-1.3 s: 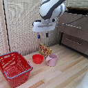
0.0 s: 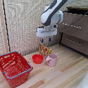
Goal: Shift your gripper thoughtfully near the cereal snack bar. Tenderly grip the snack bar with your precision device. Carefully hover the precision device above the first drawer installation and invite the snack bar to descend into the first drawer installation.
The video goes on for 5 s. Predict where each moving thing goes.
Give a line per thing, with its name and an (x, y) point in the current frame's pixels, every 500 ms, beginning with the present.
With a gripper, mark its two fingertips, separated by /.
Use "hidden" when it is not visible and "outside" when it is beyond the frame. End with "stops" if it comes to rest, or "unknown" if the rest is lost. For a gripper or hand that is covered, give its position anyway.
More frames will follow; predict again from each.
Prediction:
yellow and brown cereal snack box: (46, 51) (46, 51) (46, 51) (46, 51) (45, 51) (45, 48) (46, 40) (48, 31) (50, 21) (53, 12) (56, 6)
gripper: (50, 41)/(43, 42) (51, 43)/(44, 44) (49, 47)/(43, 48) (49, 50)/(43, 51) (47, 50)/(44, 51) (46, 47)/(45, 48) (47, 39)/(45, 39) (49, 29)/(47, 30) (50, 20)/(49, 20) (53, 10)/(51, 10) (57, 4)/(55, 4)

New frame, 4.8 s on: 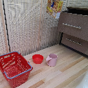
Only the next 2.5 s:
yellow and brown cereal snack box: (55, 8) (59, 2) (66, 1) (73, 0) (78, 0) (80, 1)
gripper: (55, 6)/(53, 6) (60, 0)/(58, 0) outside outside outside outside/(78, 0)

